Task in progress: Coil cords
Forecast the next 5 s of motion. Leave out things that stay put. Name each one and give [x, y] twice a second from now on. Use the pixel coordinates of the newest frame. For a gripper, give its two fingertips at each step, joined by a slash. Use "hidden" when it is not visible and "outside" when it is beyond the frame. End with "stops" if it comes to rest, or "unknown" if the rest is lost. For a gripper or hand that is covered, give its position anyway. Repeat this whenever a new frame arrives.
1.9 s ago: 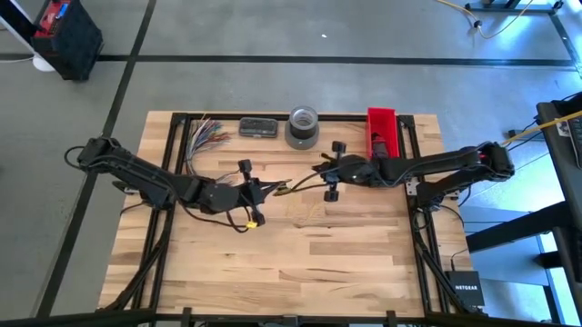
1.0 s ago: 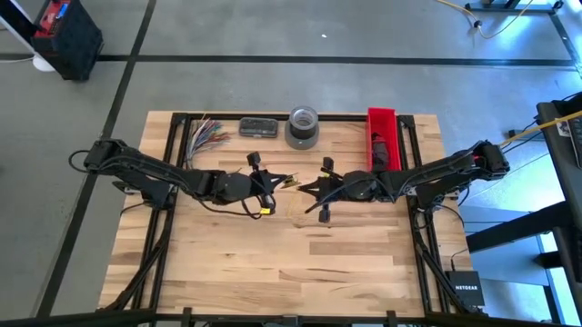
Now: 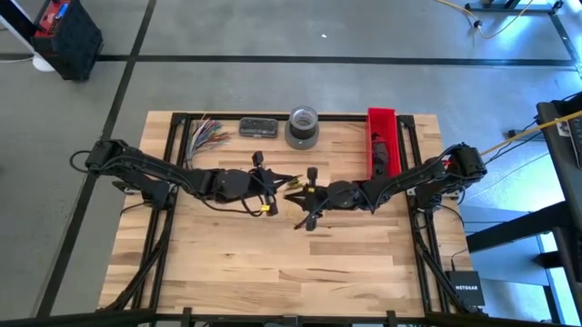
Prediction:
thin yellow cord: [294, 185] [294, 187] [293, 189] [291, 191] [289, 192] [285, 192] [283, 192] [283, 192] [283, 192] [287, 184] [290, 184]
robot's left gripper: [292, 176]/[292, 176] [291, 180]/[291, 180] [290, 181]/[290, 181] [288, 183]/[288, 183] [287, 183]/[288, 183] [279, 183]/[279, 183] [279, 184]/[279, 184] [279, 184]/[279, 184] [278, 184]/[278, 185] [284, 175]/[284, 175] [289, 176]/[289, 176]
robot's right gripper: [284, 199]/[284, 198] [288, 197]/[288, 195] [303, 202]/[303, 192] [294, 198]/[293, 188] [291, 191]/[291, 186] [293, 186]/[293, 186] [288, 198]/[289, 190] [290, 190]/[290, 190] [307, 177]/[307, 176] [302, 186]/[302, 186] [290, 191]/[290, 190]

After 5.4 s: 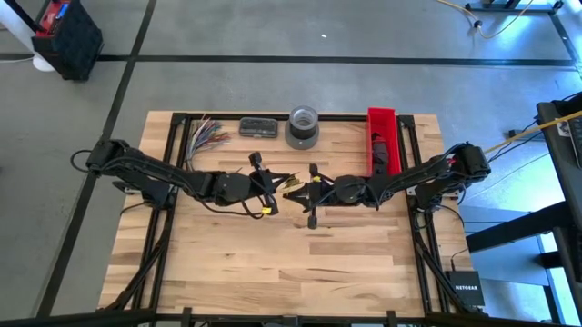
robot's right gripper: [283, 198]/[283, 197] [282, 196]/[282, 195] [281, 192]/[281, 192] [283, 187]/[283, 186] [291, 186]/[292, 179] [298, 201]/[298, 192] [281, 197]/[282, 189] [281, 189]/[281, 188] [297, 172]/[297, 171] [301, 175]/[301, 175] [296, 185]/[296, 185]

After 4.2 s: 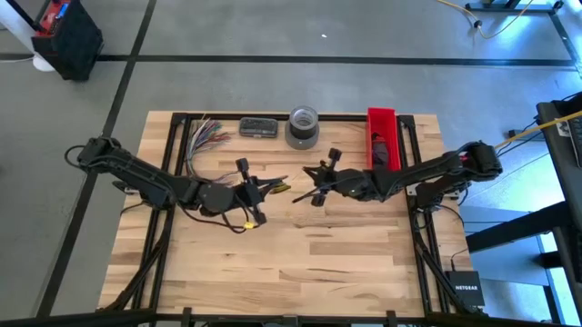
thin yellow cord: [281, 189] [284, 186] [287, 183] [290, 182] stops
robot's left gripper: [279, 179]/[279, 179] [281, 176]/[282, 176] [285, 174]/[285, 174] [290, 172]/[290, 172] stops
robot's right gripper: [303, 168]/[303, 168] [298, 180]/[298, 180] [294, 187]/[294, 187] [285, 190]/[285, 190] [283, 193]/[283, 193] [284, 192]/[285, 191] [294, 199]/[293, 190] [294, 196]/[294, 190] [297, 193]/[297, 189] [317, 190]/[318, 181] [305, 197]/[305, 187]

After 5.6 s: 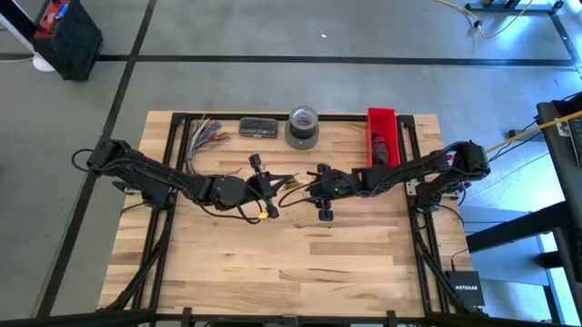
robot's right gripper: [305, 201]/[305, 191] [304, 205]/[303, 196] [309, 193]/[309, 192] [308, 181]/[308, 181] [299, 197]/[298, 196] [284, 196]/[284, 195] [285, 193]/[285, 192] [292, 195]/[292, 194] [300, 197]/[301, 189] [297, 211]/[297, 202] [291, 202]/[291, 194]

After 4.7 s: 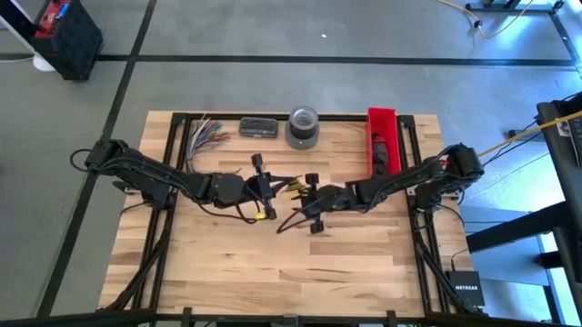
thin yellow cord: [295, 186] [295, 186] [293, 188] [284, 191] [274, 193] stops
robot's left gripper: [292, 178]/[292, 178] [292, 178]/[292, 179] [292, 183]/[292, 183] [283, 183]/[283, 183] [272, 186]/[272, 186] stops
robot's right gripper: [292, 208]/[291, 200] [291, 201]/[291, 195] [295, 194]/[295, 193] [300, 188]/[300, 188] [302, 185]/[302, 185] [301, 188]/[302, 183] [299, 200]/[298, 191] [295, 195]/[294, 186] [296, 190]/[295, 184] [304, 174]/[304, 174] [303, 176]/[303, 176]

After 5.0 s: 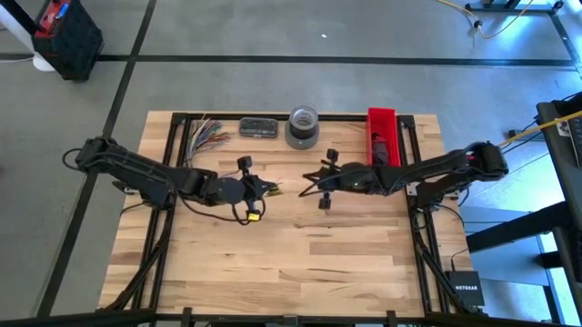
thin yellow cord: [274, 192] [282, 182] [291, 181] [295, 180] [296, 177] [296, 176] [296, 178] [291, 182] stops
robot's left gripper: [275, 184]/[275, 184] [281, 175]/[281, 175] [291, 174]/[291, 174] [293, 173]/[293, 173] [293, 169]/[293, 169] [293, 171]/[293, 171] [294, 173]/[294, 173] [287, 177]/[287, 177] [282, 179]/[282, 179] stops
robot's right gripper: [303, 176]/[303, 176] [300, 187]/[300, 186] [293, 191]/[293, 191] [282, 199]/[282, 199] [283, 196]/[283, 196] [287, 183]/[287, 183] [286, 185]/[286, 185] [294, 178]/[295, 178] [295, 181]/[295, 180] [308, 186]/[308, 177] [294, 185]/[295, 177]

